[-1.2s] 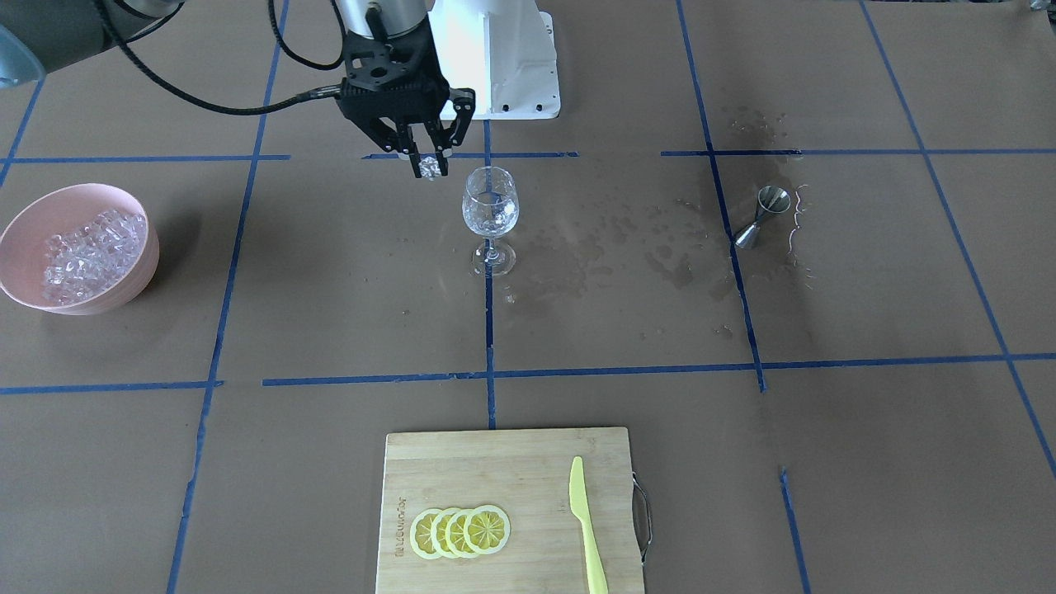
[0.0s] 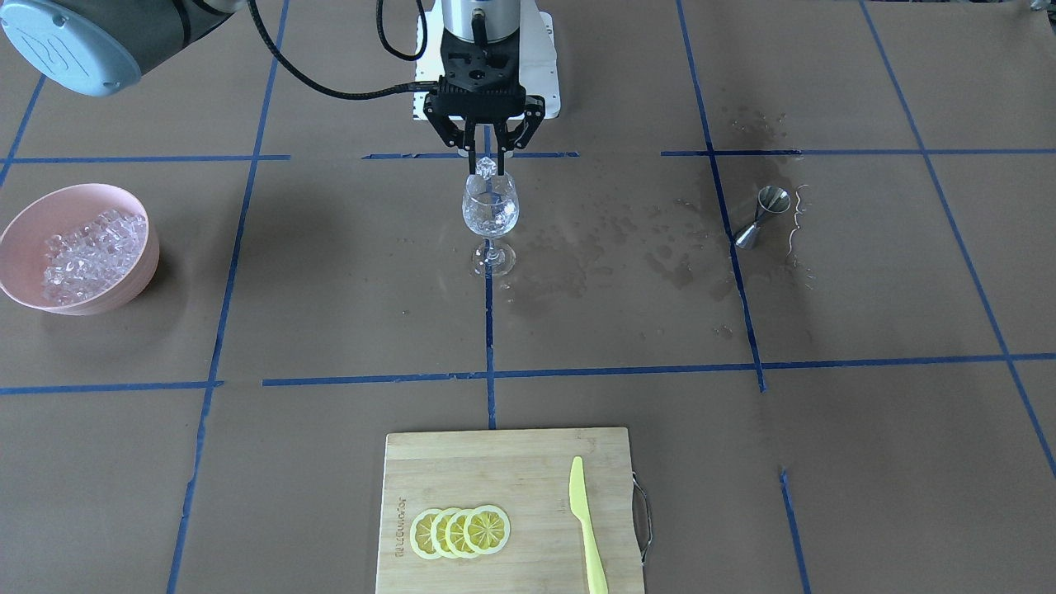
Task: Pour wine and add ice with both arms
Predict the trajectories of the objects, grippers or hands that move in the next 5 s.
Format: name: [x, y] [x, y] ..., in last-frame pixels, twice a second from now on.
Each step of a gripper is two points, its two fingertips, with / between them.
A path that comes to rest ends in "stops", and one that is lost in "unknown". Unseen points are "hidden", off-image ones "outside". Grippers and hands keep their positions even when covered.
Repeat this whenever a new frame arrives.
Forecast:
clear ice cube: [487, 167] [488, 189] [490, 210] stops
robot's right gripper: [495, 169]/[471, 169] [518, 160]/[451, 159] [476, 167]/[404, 170] [319, 209]/[238, 219] [77, 274]/outside outside outside outside outside stops

